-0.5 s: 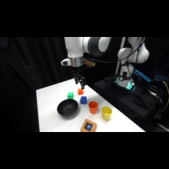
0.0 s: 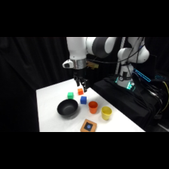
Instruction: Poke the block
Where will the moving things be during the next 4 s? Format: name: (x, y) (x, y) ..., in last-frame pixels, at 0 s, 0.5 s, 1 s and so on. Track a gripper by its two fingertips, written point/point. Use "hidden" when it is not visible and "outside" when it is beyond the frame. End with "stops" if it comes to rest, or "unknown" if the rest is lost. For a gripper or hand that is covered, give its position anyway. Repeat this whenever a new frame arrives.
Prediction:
black robot gripper: (78, 86)/(85, 92) (79, 96)/(86, 101) (81, 105)/(87, 110) (82, 115)/(83, 116) (86, 121)/(87, 122) (87, 123)/(88, 124) (88, 125)/(89, 126) (87, 120)/(89, 122) (85, 112)/(90, 115)

